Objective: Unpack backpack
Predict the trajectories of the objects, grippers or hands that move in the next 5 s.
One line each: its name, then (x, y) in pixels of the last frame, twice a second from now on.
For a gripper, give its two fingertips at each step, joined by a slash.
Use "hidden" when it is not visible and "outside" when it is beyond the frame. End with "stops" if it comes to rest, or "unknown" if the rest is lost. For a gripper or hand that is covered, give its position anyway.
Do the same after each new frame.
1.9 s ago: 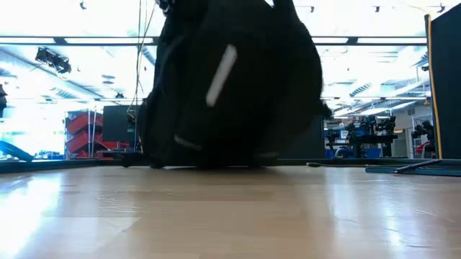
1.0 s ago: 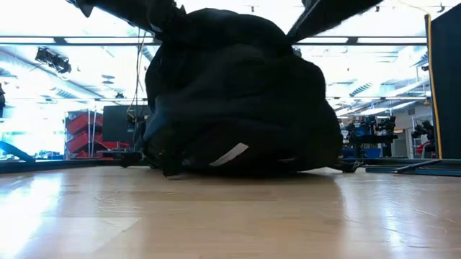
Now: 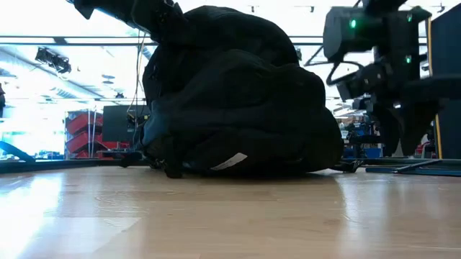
black cable: (403, 165) (403, 165) (388, 153) (382, 160) (385, 166) (401, 170) (405, 171) (404, 171) (400, 171) (396, 171) (394, 171)
robot's right gripper: (401, 153)/(388, 151) (402, 171)/(390, 168) (387, 157)/(387, 157) (322, 82)/(322, 82) outside (346, 77)/(345, 77) (412, 164)/(391, 165) (393, 200)/(373, 195) (378, 197)/(377, 197) (316, 84)/(316, 84) (335, 81)/(334, 81)

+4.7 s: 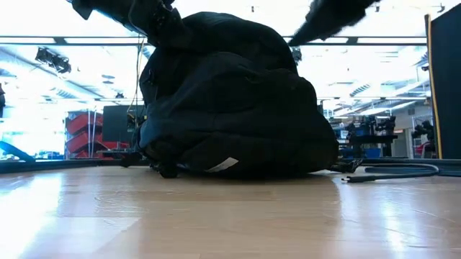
black cable: (394, 171) (395, 172) (395, 172) (392, 161) (382, 132) (373, 103) (364, 72) (316, 53) (294, 40) (272, 26) (252, 16)
robot's right gripper: (291, 44)/(291, 44) (385, 106)/(377, 109) (431, 161)/(411, 164) (432, 183)/(413, 181) (424, 197)/(423, 197) (362, 113)/(362, 113) outside outside outside outside outside

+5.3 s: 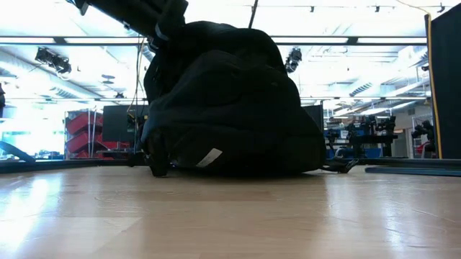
black backpack: (228, 105) (229, 104) (230, 104) (235, 103) (241, 101) (241, 100) (241, 100) (241, 99) (241, 99) (240, 99) (238, 102)
black cable: (253, 16) (234, 22) (247, 25) (259, 52) hidden hidden hidden hidden hidden hidden hidden
robot's left gripper: (204, 54)/(204, 54) (206, 53)/(206, 53) (207, 53)/(207, 53) (208, 51)/(208, 51) (217, 29)/(217, 29) (216, 32)/(216, 32) (215, 35)/(215, 35) (214, 38)/(214, 38) (213, 40)/(213, 40) (213, 41)/(213, 41) (213, 48)/(213, 48)
robot's right gripper: outside outside outside (235, 59)/(235, 59) (231, 86)/(231, 86) (228, 78)/(229, 82) outside/(238, 2) (293, 27)/(297, 28) (357, 96)/(357, 96) (406, 140)/(403, 143) (416, 169)/(419, 167)

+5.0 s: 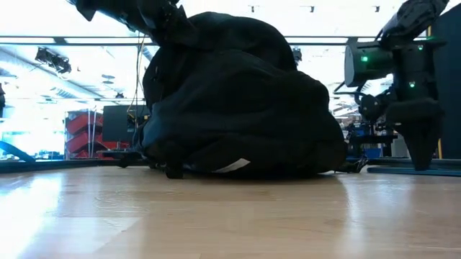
black backpack: (238, 102) (238, 105) (238, 105) (238, 105) (238, 105) (243, 102) (245, 104) (227, 108) (209, 107) (196, 105) (204, 106)
flat blue case: (418, 171) (421, 171) (423, 171) (418, 164) (395, 129) (335, 69) (253, 76) hidden hidden hidden hidden
robot's left gripper: (213, 48)/(213, 48) (216, 56)/(216, 56) (216, 56)/(216, 56) (215, 57)/(215, 57) (215, 57)/(215, 57) (219, 47)/(219, 47) (219, 25)/(219, 25) (217, 29)/(217, 29) (211, 32)/(211, 32) (160, 61)/(160, 61) (184, 51)/(181, 49)
robot's right gripper: (416, 169)/(419, 167) (421, 161)/(423, 158) (439, 183)/(446, 179) (436, 176)/(442, 175) (384, 129)/(388, 139) (339, 47)/(324, 88) (255, 68)/(251, 90) (248, 138)/(244, 138) (272, 58)/(267, 69) (282, 53)/(280, 56) (267, 86)/(267, 87)

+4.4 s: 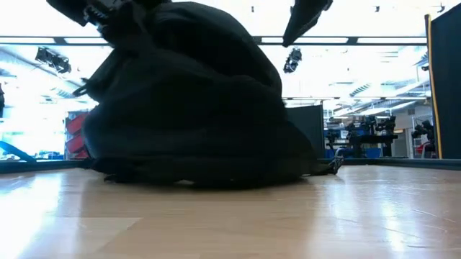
black backpack: (194, 105) (202, 106) (210, 106) (218, 107) (217, 111) (217, 114) (216, 117) stops
robot's left gripper: (167, 56)/(167, 56) (182, 52)/(180, 50) (200, 60)/(193, 55) (202, 35)/(196, 25) (211, 14)/(209, 9) (200, 31)/(197, 18) (157, 70)/(153, 57) (116, 112)/(116, 108) (115, 94)/(118, 83) (101, 129)/(105, 126) (107, 125)/(112, 126)
robot's right gripper: (283, 40)/(282, 45) (271, 93)/(270, 94) (262, 58)/(262, 61) (258, 54)/(258, 57) (267, 97)/(266, 97) (265, 100)/(265, 101) (273, 95)/(272, 96) (274, 90)/(274, 90) (280, 105)/(280, 105) (282, 111)/(282, 111) (279, 106)/(278, 107)

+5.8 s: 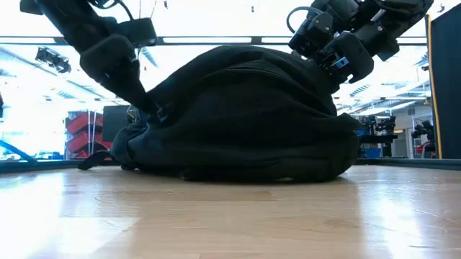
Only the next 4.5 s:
black backpack: (241, 121) (245, 124) (250, 122) (255, 121) (261, 119) (262, 116) (256, 113) stops
robot's left gripper: (152, 111)/(153, 111) (161, 130)/(160, 131) (162, 166)/(161, 169) (172, 119)/(172, 119) (167, 86)/(167, 86) (169, 77)/(169, 77) (191, 31)/(191, 31) (195, 35)/(195, 35) (202, 34)/(202, 34) (202, 36)/(202, 36)
robot's right gripper: (277, 104)/(277, 104) (278, 105)/(277, 105) (279, 107)/(279, 107) (280, 116)/(280, 116) (272, 108)/(272, 108) (256, 10)/(256, 11) (220, 93)/(220, 93) (218, 27)/(218, 28) (211, 32)/(207, 47) (181, 30)/(179, 45)

